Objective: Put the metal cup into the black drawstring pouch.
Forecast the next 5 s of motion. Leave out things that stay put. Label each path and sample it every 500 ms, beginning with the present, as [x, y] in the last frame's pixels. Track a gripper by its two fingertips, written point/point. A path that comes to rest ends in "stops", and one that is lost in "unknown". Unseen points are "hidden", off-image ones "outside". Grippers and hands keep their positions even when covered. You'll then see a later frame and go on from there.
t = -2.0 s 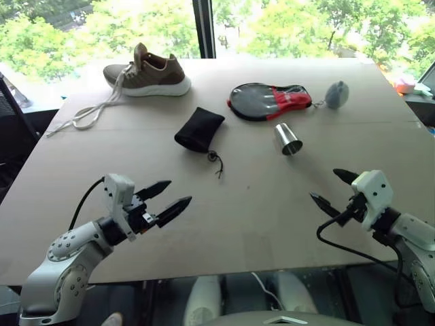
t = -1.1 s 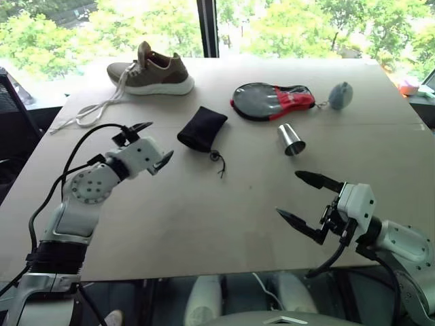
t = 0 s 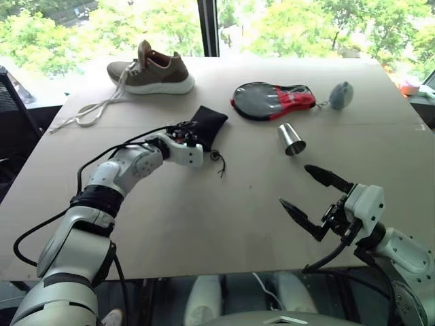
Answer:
black drawstring pouch: [203, 129] [207, 135] [242, 159] [235, 154] [232, 149] [235, 146] [238, 142] [241, 139] [239, 134] [235, 137] [240, 134]
metal cup: [290, 139] [290, 139] [290, 139] [290, 139] [290, 133] [283, 138] [271, 149] [260, 154] hidden hidden hidden
left gripper: [197, 123]/[202, 129] [210, 134]/[213, 138] [247, 161]/[248, 165] [241, 156]/[242, 160] [239, 151]/[239, 155] [245, 149]/[246, 153] [252, 148]/[252, 152] [258, 146]/[257, 150] [258, 141]/[257, 145] [258, 136]/[257, 140] [259, 136]/[258, 140]
right gripper: [279, 198]/[304, 166] [285, 184]/[313, 159] [287, 166]/[315, 156] [268, 147]/[297, 132] [284, 138]/[298, 130] [275, 144]/[289, 134] [262, 155]/[276, 143] [248, 162]/[264, 147] [243, 153]/[258, 141] [232, 147]/[245, 137] [238, 145]/[250, 133]

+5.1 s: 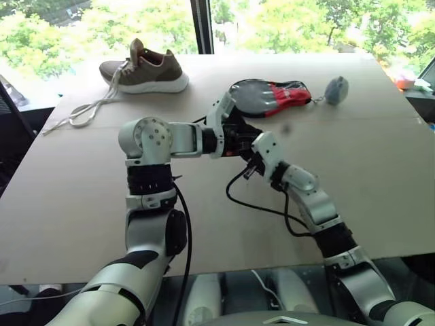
black drawstring pouch: [241, 134] [239, 128] [241, 132] [239, 141] [236, 148] [227, 145] [218, 149] [222, 152] [225, 153] [222, 152] [228, 156]
left gripper: [259, 137]/[258, 141] [258, 130]/[258, 134] [254, 133]/[254, 138] [249, 138]/[249, 142] [242, 139]/[242, 144] [228, 135]/[228, 140] [216, 139]/[216, 144] [222, 141]/[222, 145] [224, 140]/[224, 144] [219, 139]/[219, 144] [223, 140]/[222, 147]
right gripper: [239, 144]/[251, 132] [233, 138]/[243, 128] [242, 140]/[253, 128] [244, 147]/[256, 134] [246, 156]/[260, 140] [243, 161]/[261, 139] [240, 153]/[251, 135] [251, 154]/[256, 133] [249, 159]/[259, 138] [244, 156]/[253, 145] [263, 139]/[266, 134]

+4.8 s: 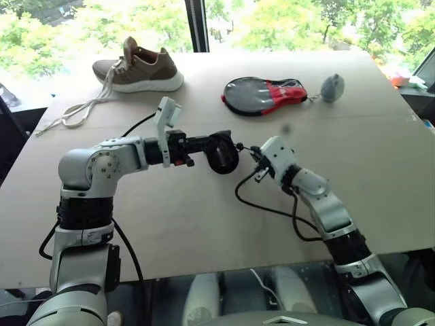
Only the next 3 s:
black drawstring pouch: [221, 152] [239, 162] [242, 162] [244, 162] [248, 165] [246, 163] [243, 160]
left gripper: [217, 139]/[217, 143] [230, 141]/[229, 153] [256, 130]/[263, 144] [282, 128]/[287, 137] [280, 144]/[282, 149] [273, 159]/[276, 164] [242, 116]/[259, 126]
right gripper: [249, 151]/[251, 147] [283, 122]/[287, 114] [282, 119]/[287, 112] [282, 118]/[287, 111] [321, 102]/[325, 97] [351, 128]/[353, 124] [322, 192]/[348, 177]

